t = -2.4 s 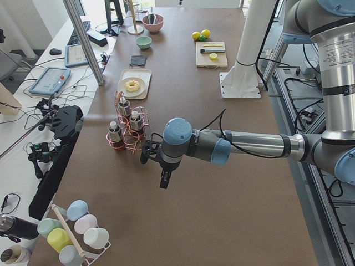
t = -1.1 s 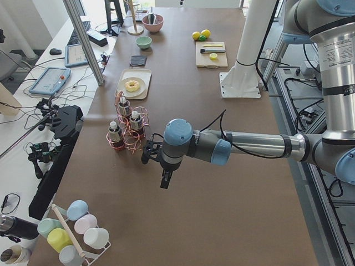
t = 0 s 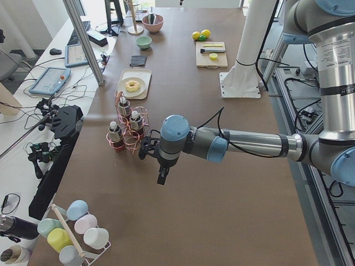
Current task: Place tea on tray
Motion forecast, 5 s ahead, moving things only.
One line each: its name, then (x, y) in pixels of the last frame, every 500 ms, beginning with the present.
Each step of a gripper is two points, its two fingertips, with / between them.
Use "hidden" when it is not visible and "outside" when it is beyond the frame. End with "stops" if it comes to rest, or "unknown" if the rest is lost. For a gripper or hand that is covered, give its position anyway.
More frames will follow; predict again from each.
robot's left gripper: (161, 181)/(167, 163) (158, 180)/(162, 161) (157, 173)/(160, 154) (154, 154)/(158, 136) (150, 133)/(155, 118) (147, 126)/(153, 113) (143, 119)/(149, 107) (137, 117)/(144, 105) (131, 118)/(138, 106) (132, 120)/(138, 109) (134, 118)/(136, 114)

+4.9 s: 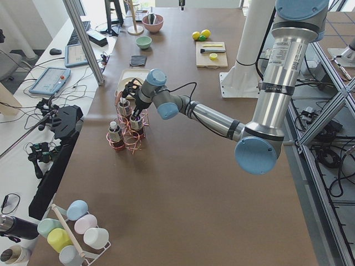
tea bottle with white cap: (137, 125) (136, 121) (135, 114) (135, 106) (147, 90) (160, 75) (168, 65) (173, 66) (178, 68) (179, 69) (181, 71)
robot's left gripper: (133, 118)/(136, 113) (133, 116)/(136, 112) (128, 110)/(131, 105) (130, 101)/(132, 95) (144, 83)/(146, 77) (156, 67)/(159, 62) (165, 54)/(167, 50) (173, 54)/(175, 50) (177, 57)/(178, 54) (178, 59)/(179, 56) (179, 62)/(180, 59)

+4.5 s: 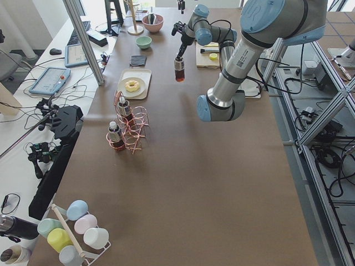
tea bottle with white cap: (179, 69) (181, 71) (183, 73) (183, 75) stops
robot's left gripper: (178, 59)/(179, 56) (179, 62)/(180, 59) (181, 64)/(182, 61) (181, 65)/(182, 62) (182, 66)/(183, 63) (182, 67)/(184, 63) (182, 65)/(185, 57) (178, 68)/(181, 59) (170, 81)/(176, 71) (161, 102)/(168, 91) (149, 125)/(157, 113)
robot's right gripper: (182, 16)/(179, 12) (182, 16)/(180, 12) (182, 16)/(179, 12) (182, 16)/(179, 12) (182, 16)/(179, 12) (182, 16)/(180, 12) (181, 15)/(178, 12) (177, 14)/(175, 10) (177, 16)/(176, 13) (175, 32)/(175, 29) (179, 45)/(180, 41)

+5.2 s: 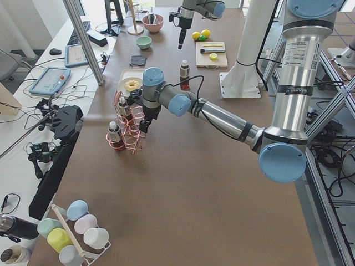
tea bottle with white cap: (185, 75) (185, 75) (185, 75) (185, 75) (185, 75) (184, 75) (183, 75) (172, 70) (153, 63) (139, 60) (134, 61)
robot's left gripper: (146, 131)/(155, 119) (144, 134)/(153, 122) (144, 135)/(153, 122) (145, 135)/(154, 123) (145, 136)/(155, 123) (146, 136)/(155, 124) (146, 136)/(155, 124) (145, 136)/(155, 124) (148, 147)/(157, 133) (152, 154)/(162, 138) (156, 156)/(166, 140)
robot's right gripper: (180, 50)/(181, 45) (183, 60)/(184, 54) (185, 64)/(186, 58) (185, 66)/(186, 62) (184, 66)/(185, 62) (184, 66)/(184, 62) (183, 66)/(184, 63) (173, 57)/(174, 55) (153, 50)/(154, 47) (134, 48)/(135, 45) (130, 51)/(131, 49)

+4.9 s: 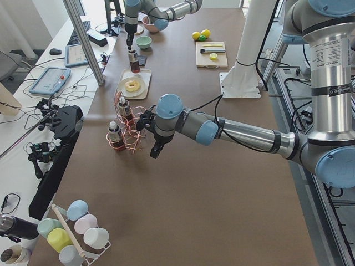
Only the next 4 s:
robot's left gripper: (156, 156)/(165, 140) (157, 156)/(166, 141) (157, 157)/(166, 141) (156, 158)/(166, 142) (154, 159)/(162, 143) (152, 166)/(158, 149) (154, 177)/(160, 159) (156, 187)/(162, 168) (154, 189)/(160, 169)
robot's right gripper: (130, 51)/(131, 48) (132, 54)/(132, 51) (132, 55)/(133, 52) (131, 50)/(133, 43) (145, 31)/(145, 25) (162, 16)/(161, 11) (176, 10)/(175, 5) (182, 6)/(180, 2) (181, 5)/(180, 1)

